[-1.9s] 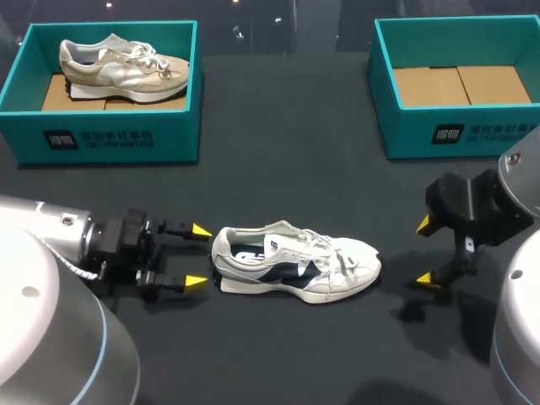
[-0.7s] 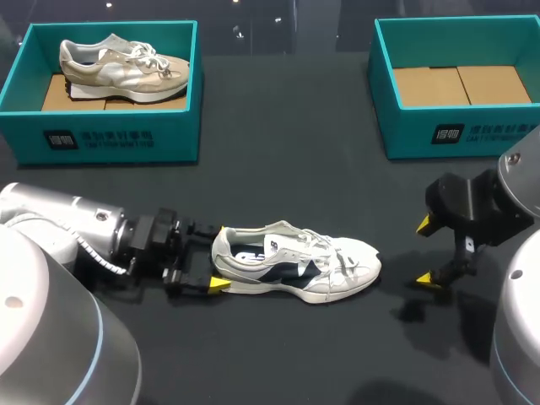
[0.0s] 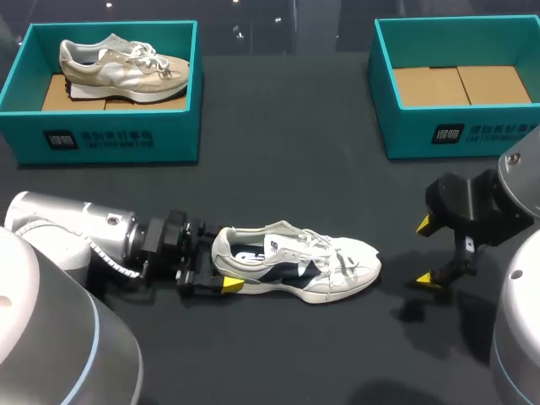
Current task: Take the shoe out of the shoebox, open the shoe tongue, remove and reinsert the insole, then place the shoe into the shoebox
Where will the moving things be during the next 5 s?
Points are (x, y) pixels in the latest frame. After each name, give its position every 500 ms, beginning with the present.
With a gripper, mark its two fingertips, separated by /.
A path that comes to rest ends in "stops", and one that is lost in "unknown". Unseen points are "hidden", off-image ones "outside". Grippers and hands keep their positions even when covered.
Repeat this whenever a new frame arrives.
robot's right gripper: (421, 284)/(421, 240) (421, 284)/(421, 240) (421, 284)/(421, 240) (421, 284)/(421, 240) (421, 284)/(421, 240) (369, 254)/(392, 221) (350, 243)/(390, 223) (307, 229)/(357, 224) (281, 223)/(332, 216) (261, 232)/(313, 230) (252, 245)/(302, 238)

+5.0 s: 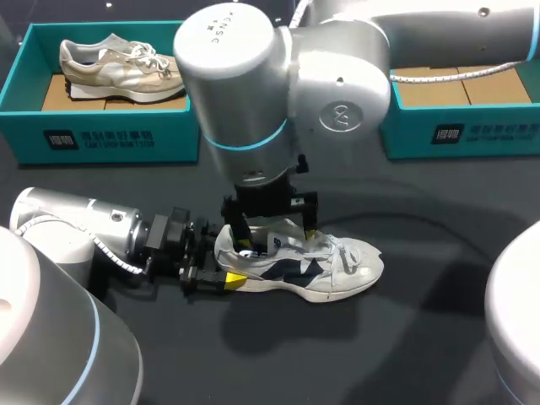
robot's right gripper: (252, 245)/(302, 238) (254, 245)/(302, 235) (259, 256)/(304, 243) (268, 259)/(311, 245) (279, 253)/(309, 244) (299, 242)/(301, 242) (322, 242)/(324, 242) (344, 245)/(346, 245) (356, 248)/(359, 248) (355, 250)/(375, 248) (351, 225)/(374, 220)

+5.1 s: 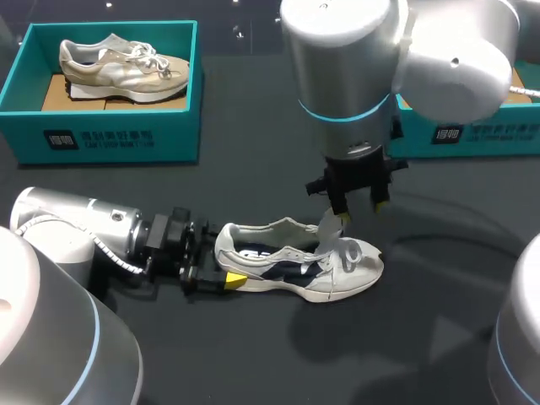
robot's right gripper: (347, 218)/(371, 212) (309, 191)/(313, 187) (283, 201)/(283, 201) (263, 232)/(263, 232) (257, 230)/(257, 230) (259, 240)/(259, 240) (256, 245)/(256, 245) (262, 257)/(262, 257) (278, 257)/(278, 257) (280, 263)/(282, 250) (281, 272)/(281, 262)

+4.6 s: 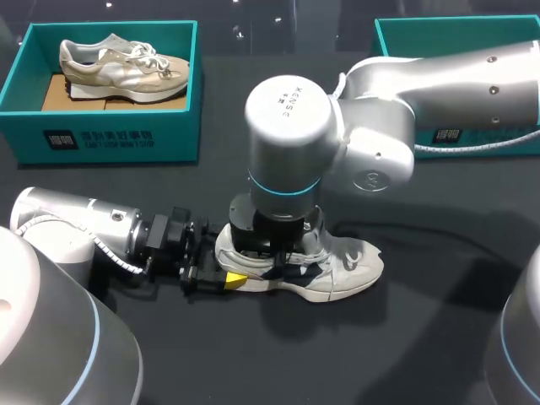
black insole: (296, 264) (296, 264) (296, 264) (297, 263) (296, 260) (293, 256) (285, 253) (268, 249) (264, 244) stops
robot's right gripper: (281, 265)/(282, 251) (281, 272)/(281, 267) (282, 272)/(282, 270) (291, 267)/(291, 266) (294, 256)/(294, 256) (299, 250)/(299, 249) (283, 242)/(283, 241) (265, 244)/(264, 243) (263, 244)/(259, 230) (264, 240)/(261, 224) (254, 243)/(252, 228)

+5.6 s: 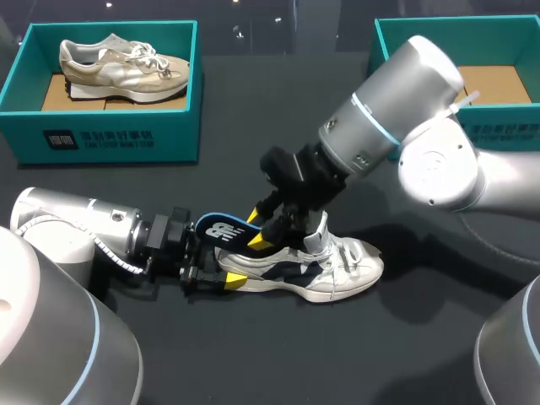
black insole: (263, 243) (263, 242) (259, 242) (243, 231) (232, 209) (249, 192) (294, 188) (333, 191) (364, 195) (372, 200) (378, 205)
robot's right gripper: (251, 250)/(249, 234) (246, 252)/(243, 239) (236, 247)/(236, 245) (223, 240)/(222, 238) (197, 207)/(197, 205) (223, 186)/(223, 184) (273, 170)/(272, 169) (315, 154)/(315, 153) (349, 169)/(349, 168) (353, 180)/(353, 178) (361, 181)/(361, 179)

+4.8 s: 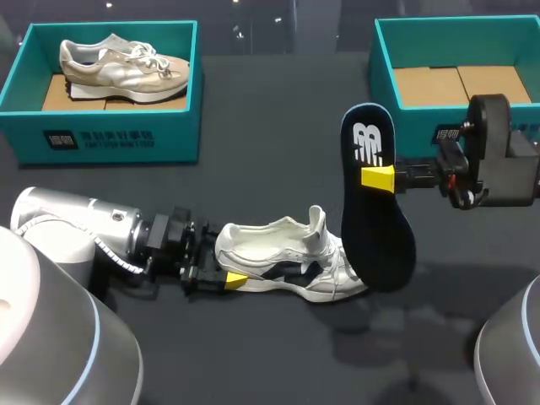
black insole: (377, 203) (375, 203) (365, 195) stops
robot's left gripper: (251, 246)/(246, 279) (251, 246)/(246, 279) (251, 246)/(246, 279) (246, 245)/(240, 282) (235, 242)/(230, 280) (229, 241)/(224, 277) (223, 231)/(219, 269) (228, 225)/(227, 264) (232, 228)/(232, 268) (242, 215)/(239, 255) (262, 200)/(259, 241)
robot's right gripper: (360, 178)/(360, 177) (360, 182)/(360, 181) (349, 173)/(348, 171) stops

